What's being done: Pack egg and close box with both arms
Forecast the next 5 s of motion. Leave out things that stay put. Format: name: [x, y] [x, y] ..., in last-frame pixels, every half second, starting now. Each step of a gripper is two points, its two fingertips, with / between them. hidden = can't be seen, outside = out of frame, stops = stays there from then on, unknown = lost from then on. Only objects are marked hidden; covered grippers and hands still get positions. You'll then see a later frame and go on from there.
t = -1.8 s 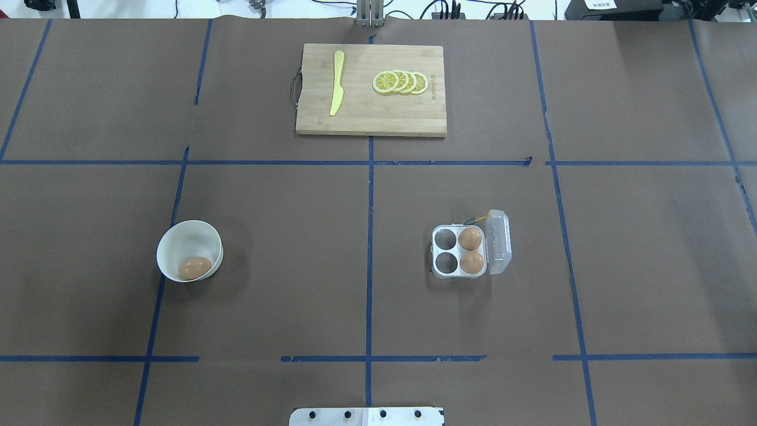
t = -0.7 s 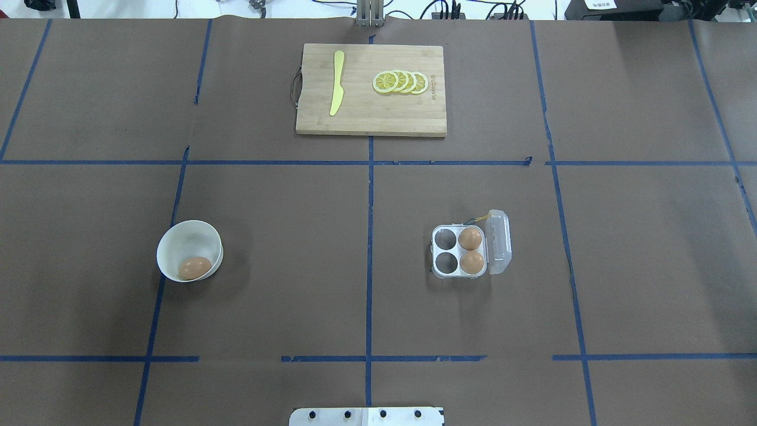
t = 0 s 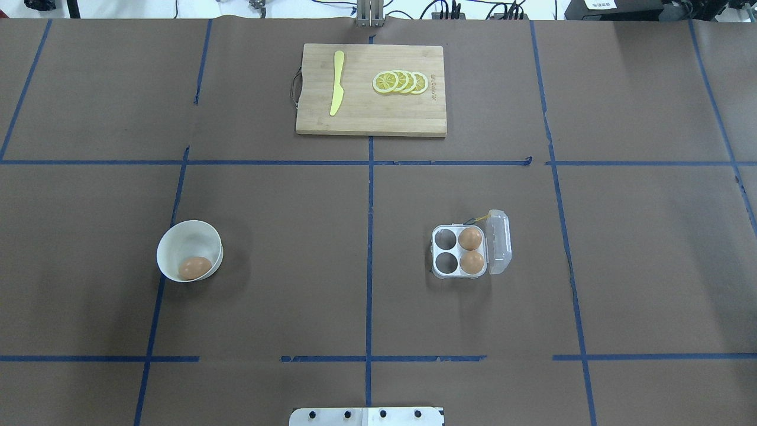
robot's left gripper: outside outside outside [95, 181]/[113, 210] [162, 214]/[174, 246] [181, 231]/[191, 262] [184, 234]/[193, 262] [185, 238]/[193, 265] [186, 243]/[194, 271] stops

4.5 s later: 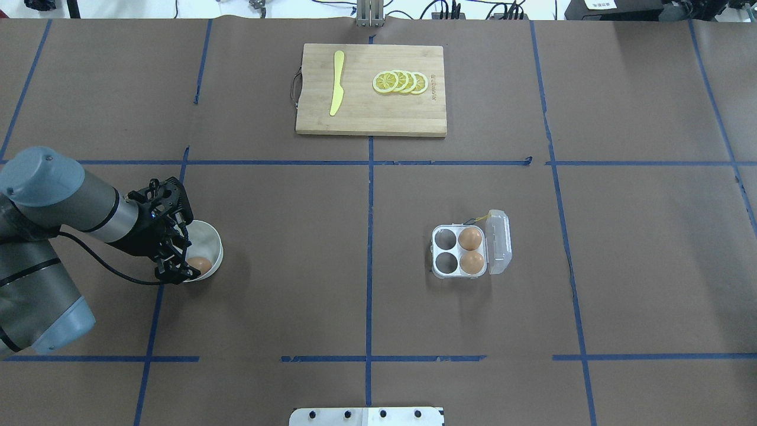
brown egg: [196, 266] [196, 265] [195, 264] [194, 262] [195, 248] [190, 216] [266, 230] [363, 257] [438, 272] [448, 263] [448, 260]
robot's left gripper: [188, 248]/[196, 275] [188, 249]/[196, 276] [190, 252]/[197, 276] [193, 257]/[198, 275] [193, 246]/[199, 264] [180, 207]/[193, 225] [238, 221]/[258, 230] [362, 265]/[384, 264] [430, 268]/[452, 263] [440, 255]/[462, 250] [442, 252]/[464, 246]

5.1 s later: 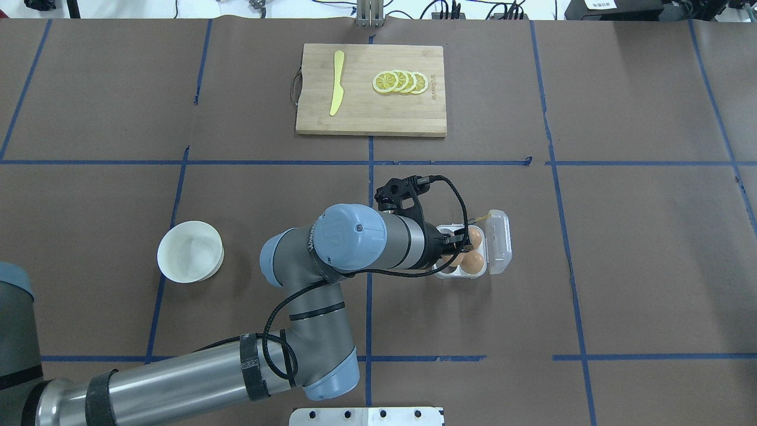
robot's left gripper: [442, 252]/[465, 246] [431, 253]/[470, 244] [415, 237]/[453, 229] [331, 190]/[369, 189] [226, 145]/[262, 154] [186, 132]/[221, 144] [157, 126]/[192, 140] [50, 112]/[87, 133] outside outside outside
robot's right gripper: outside outside outside [712, 202]/[749, 200] [564, 211]/[602, 215] [432, 218]/[474, 225] [417, 203]/[462, 212] [512, 168]/[557, 177] [695, 154]/[739, 153] outside outside

